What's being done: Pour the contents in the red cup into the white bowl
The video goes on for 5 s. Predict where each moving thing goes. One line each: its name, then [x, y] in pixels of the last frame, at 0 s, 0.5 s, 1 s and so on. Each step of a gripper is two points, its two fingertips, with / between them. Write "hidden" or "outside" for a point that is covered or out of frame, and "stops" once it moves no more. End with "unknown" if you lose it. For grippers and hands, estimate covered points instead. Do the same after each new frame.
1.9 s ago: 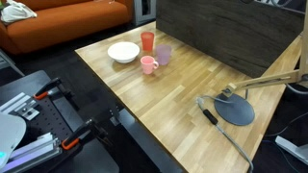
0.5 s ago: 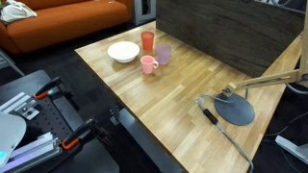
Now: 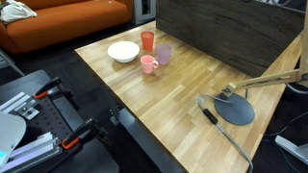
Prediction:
black two-finger gripper: outside outside outside outside outside outside [125, 5]/[145, 8] [125, 5]/[145, 9] [133, 12]/[154, 17] [136, 17]/[154, 23] [139, 22]/[156, 29]

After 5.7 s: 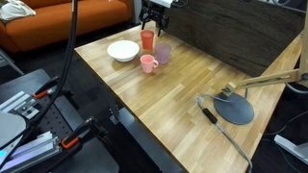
black two-finger gripper: [142, 29]/[158, 36] [137, 23]/[153, 29] [141, 25]/[157, 31] [140, 29]/[156, 35] [139, 33]/[155, 39] [138, 36]/[155, 42] [138, 36]/[154, 42] [138, 35]/[154, 41] [139, 35]/[155, 41] [141, 35]/[154, 40] [141, 30]/[155, 35]

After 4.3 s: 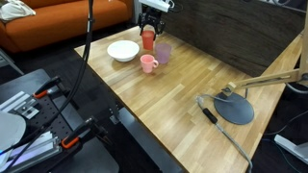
red plastic cup: [148, 40] [148, 39] [150, 29] [150, 25] [147, 22] [137, 24] [123, 27] [124, 28] [127, 27] [131, 25] [131, 25]
black two-finger gripper: [141, 35]/[154, 40] [141, 34]/[154, 40] [142, 25]/[156, 30] [142, 21]/[156, 26] [140, 18]/[154, 23] [129, 20]/[144, 25] [115, 24]/[130, 29] [115, 24]/[130, 29] [118, 23]/[134, 27] [122, 21]/[138, 25] [123, 21]/[139, 25]

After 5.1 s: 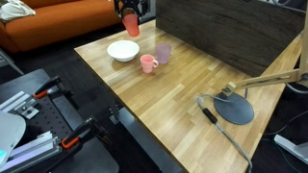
red plastic cup: [131, 25] [129, 15] [129, 10] [129, 8] [128, 7] [128, 6] [127, 8] [126, 10] [125, 6] [124, 3] [122, 0]
black two-finger gripper: [123, 21]/[139, 25] [120, 12]/[136, 15] [121, 7]/[137, 9] [120, 6]/[136, 8] [119, 5]/[135, 7] [119, 3]/[134, 5] [118, 5]/[133, 8] [117, 7]/[133, 10] [118, 3]/[133, 6] [117, 1]/[131, 2] [116, 0]/[129, 0]

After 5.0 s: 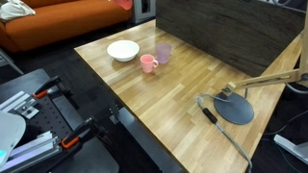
red plastic cup: [122, 0] [123, 0] [125, 3] [129, 9] [130, 13] [128, 19] [126, 22] [125, 22] [127, 18] [131, 18] [129, 18]
black two-finger gripper: [116, 0]/[129, 0] [116, 0]/[130, 0] [119, 1]/[132, 3] [123, 7]/[135, 11] [125, 11]/[136, 15] [123, 16]/[134, 21] [120, 18]/[132, 24] [120, 19]/[131, 25] [122, 15]/[133, 20] [126, 15]/[137, 20] [124, 14]/[134, 20]

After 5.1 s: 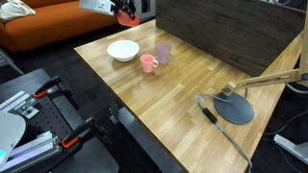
red plastic cup: [128, 18] [127, 22] [126, 22] [126, 18] [127, 13] [127, 8] [126, 8] [125, 8] [125, 8] hidden hidden
black two-finger gripper: [123, 14]/[134, 20] [122, 18]/[132, 24] [121, 18]/[132, 24] [121, 14]/[132, 20] [122, 9]/[132, 14] [122, 4]/[132, 8] [121, 4]/[131, 9] [120, 4]/[130, 9] [119, 4]/[129, 9] outside outside

